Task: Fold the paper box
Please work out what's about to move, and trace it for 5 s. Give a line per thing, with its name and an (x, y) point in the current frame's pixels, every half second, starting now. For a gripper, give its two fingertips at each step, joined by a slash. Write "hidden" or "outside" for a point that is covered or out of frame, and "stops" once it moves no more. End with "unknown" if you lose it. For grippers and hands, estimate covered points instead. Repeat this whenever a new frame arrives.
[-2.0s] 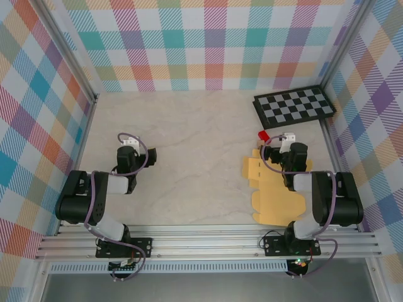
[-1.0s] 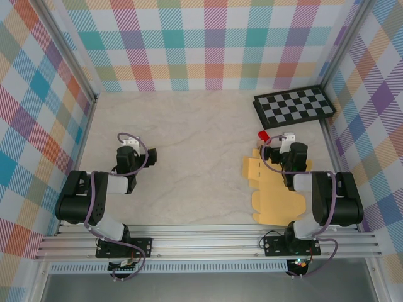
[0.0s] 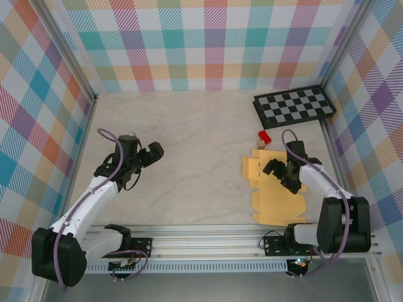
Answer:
yellow paper box: (278, 186) (261, 181) (229, 175) (217, 173) (217, 173) (217, 173) (217, 173) (217, 173) (216, 173) (212, 169) (211, 157)
robot's left gripper: (140, 160)/(159, 149) (150, 165)/(169, 156) (154, 170)/(172, 161) (153, 165)/(172, 157) (153, 164)/(171, 155) (154, 165)/(172, 156) (155, 164)/(173, 156) (155, 166)/(173, 158) (156, 165)/(174, 157) (157, 160)/(175, 153) (162, 124)/(175, 124)
robot's right gripper: (267, 172)/(286, 186) (247, 171)/(266, 182) (207, 164)/(226, 174) (202, 131)/(216, 124) (217, 137)/(218, 132) (219, 143)/(219, 139) (224, 145)/(224, 140) (224, 145)/(224, 138) (224, 148)/(224, 143) (224, 143)/(224, 143) (231, 126)/(231, 125)

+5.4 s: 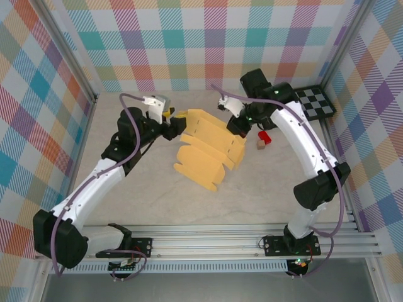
yellow paper box: (209, 148) (208, 154) (204, 157) (204, 159) (206, 162) (207, 167) (205, 162) (203, 164) (203, 164) (196, 167) (195, 168)
robot's left gripper: (175, 109)/(187, 116) (190, 118)/(199, 125) (203, 129)/(207, 134) (183, 113)/(190, 116) (192, 120)/(199, 119) (190, 128)/(198, 127) (184, 127)/(195, 123) (181, 126)/(193, 122) (190, 129)/(200, 125) (192, 137)/(202, 131) (191, 137)/(202, 130)
robot's right gripper: (230, 129)/(230, 129) (228, 135)/(228, 135) (225, 135)/(225, 135) (225, 139)/(225, 139) (225, 140)/(225, 140) (227, 142)/(227, 142) (225, 140)/(225, 140) (224, 143)/(224, 142) (223, 142)/(223, 142) (218, 146)/(218, 146) (217, 146)/(217, 146)

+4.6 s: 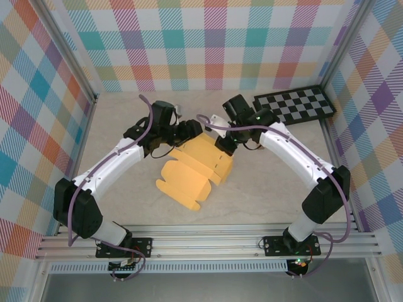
yellow paper box: (195, 168) (195, 169) (198, 169) (201, 170) (206, 172) (207, 176) (208, 177) (210, 178) (210, 178) (212, 177) (214, 175)
robot's left gripper: (192, 137)/(202, 131) (191, 137)/(202, 131) (177, 142)/(190, 137) (177, 139)/(189, 133) (172, 172)/(181, 171) (178, 163)/(187, 163) (189, 169)/(192, 169) (195, 169)/(201, 168) (192, 164)/(199, 163) (156, 157)/(165, 156) (164, 161)/(171, 161)
robot's right gripper: (217, 145)/(217, 145) (217, 146)/(217, 146) (220, 146)/(220, 146) (220, 145)/(220, 145) (223, 148)/(223, 148) (223, 151)/(223, 151) (224, 152)/(224, 152) (226, 153)/(226, 152) (227, 155)/(227, 155) (226, 151)/(226, 151) (223, 148)/(223, 148)

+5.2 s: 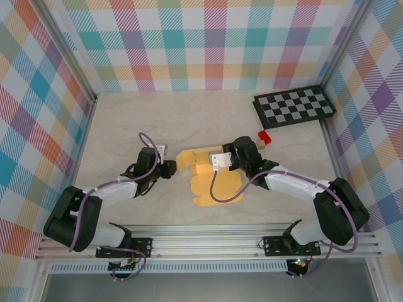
yellow paper box: (215, 175) (217, 175) (218, 176) (219, 177) (219, 178) (219, 179) (218, 181) (217, 182) (216, 183) (215, 177) (214, 164)
robot's left gripper: (167, 163)/(175, 164) (180, 165)/(187, 167) (189, 166)/(197, 169) (188, 165)/(197, 169) (191, 164)/(199, 167) (193, 168)/(201, 171) (192, 168)/(201, 172) (188, 171)/(198, 175) (189, 173)/(200, 177) (182, 166)/(196, 172) (157, 163)/(172, 164)
robot's right gripper: (223, 148)/(223, 147) (223, 149)/(223, 149) (224, 150)/(224, 150) (224, 150)/(224, 150) (225, 151)/(225, 151) (224, 151)/(224, 151) (223, 153)/(223, 153) (223, 154)/(223, 154) (221, 155)/(221, 155) (223, 153)/(223, 153) (222, 143)/(222, 143)

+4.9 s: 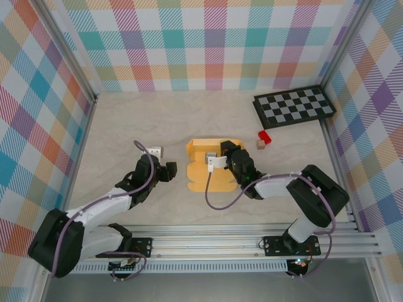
robot's left gripper: (158, 163)/(173, 163) (172, 155)/(185, 157) (179, 152)/(189, 156) (183, 152)/(194, 157) (190, 149)/(201, 153) (191, 147)/(201, 150) (193, 146)/(194, 147) (191, 146)/(192, 146) stops
robot's right gripper: (223, 142)/(223, 142) (222, 142)/(222, 142) (223, 141)/(223, 141) (223, 141)/(223, 141) (223, 141)/(223, 141) (223, 141)/(223, 141) (223, 141)/(223, 141) (223, 143)/(224, 141) (229, 126)/(232, 122) (226, 133)/(229, 132) (214, 141)/(217, 139)

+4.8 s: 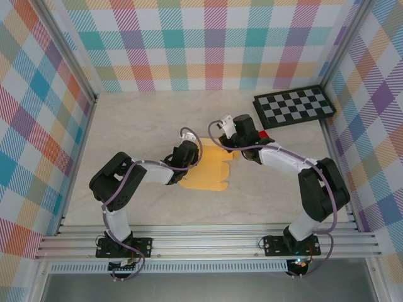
robot's left gripper: (189, 147)/(190, 147) (190, 147)/(191, 147) (182, 160)/(190, 163) (185, 153)/(191, 154) (188, 149)/(189, 149) (182, 146)/(191, 148) (188, 143)/(189, 143) stops
robot's right gripper: (221, 138)/(224, 136) (210, 142)/(212, 140) (211, 141)/(213, 140) (211, 141)/(213, 140) (212, 141)/(213, 140) (212, 141)/(213, 140) (212, 142)/(213, 140) (214, 136)/(220, 135) (218, 138)/(224, 139) (215, 141)/(217, 142) (219, 144)/(224, 145)

